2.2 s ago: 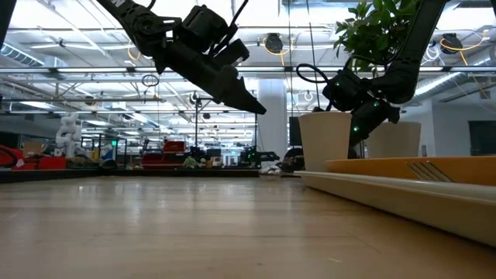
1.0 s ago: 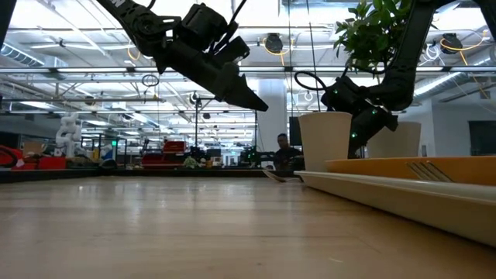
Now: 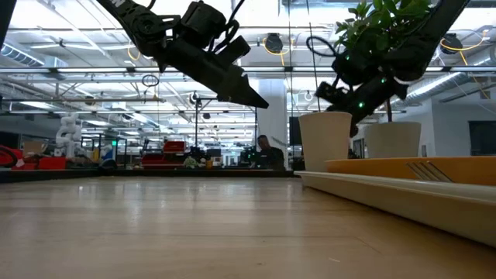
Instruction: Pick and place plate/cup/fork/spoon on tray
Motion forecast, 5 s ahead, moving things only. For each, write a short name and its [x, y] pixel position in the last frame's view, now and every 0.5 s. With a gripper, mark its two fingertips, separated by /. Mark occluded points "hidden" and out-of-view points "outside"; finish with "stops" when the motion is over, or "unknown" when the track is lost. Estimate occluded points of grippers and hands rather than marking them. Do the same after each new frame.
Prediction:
spoon with orange handle: [316, 149] [325, 114] [329, 96] [333, 78] [335, 76] [319, 79] [319, 80] hidden hidden hidden hidden
robot's left gripper: [267, 106]/[269, 106] [287, 69]/[288, 68] [301, 32]/[308, 25] [309, 47]/[317, 40] [315, 56]/[324, 45] [305, 82]/[313, 76] [303, 97]/[309, 94] [308, 93]/[311, 92] [316, 73]/[320, 69] outside outside
robot's right gripper: [312, 143]/[312, 143] [319, 111]/[319, 111] [324, 94]/[324, 94] [333, 77]/[333, 77] [336, 72]/[336, 72] [321, 77]/[321, 77] [319, 78]/[319, 78] [319, 78]/[319, 78] [327, 37]/[325, 41] outside outside

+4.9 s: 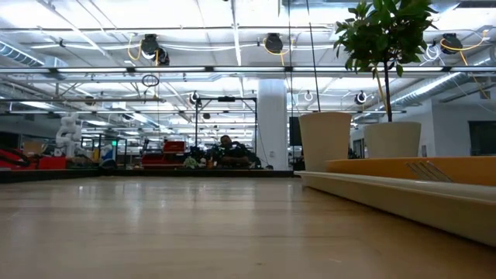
metal fork: [442, 178] [442, 178] [438, 178] [433, 178] [429, 178] stops

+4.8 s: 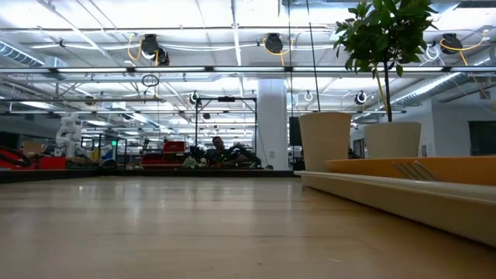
robot's left gripper: outside outside outside outside [275, 16]/[275, 15] [214, 44]/[214, 43] [199, 66]/[199, 66] [201, 67]/[201, 66] [201, 64]/[201, 63] stops
robot's right gripper: outside outside outside outside outside [422, 38]/[422, 38] [381, 71]/[381, 71] [384, 88]/[384, 88] [396, 78]/[396, 78] [398, 74]/[398, 74] [404, 71]/[404, 71]

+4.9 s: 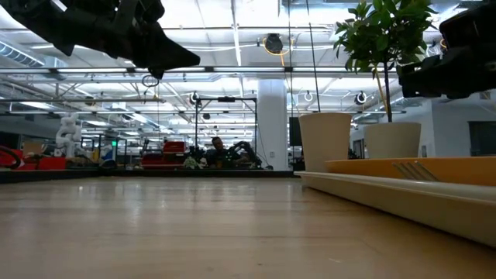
robot's left gripper: [201, 61]/[200, 60] [201, 60]/[201, 59] [202, 57]/[201, 56] [202, 59]/[202, 58] [182, 94]/[182, 94] [153, 100]/[152, 100] [140, 92]/[140, 92] [126, 73]/[126, 73] [116, 62]/[116, 62] [109, 60]/[109, 60] [109, 61]/[109, 61]

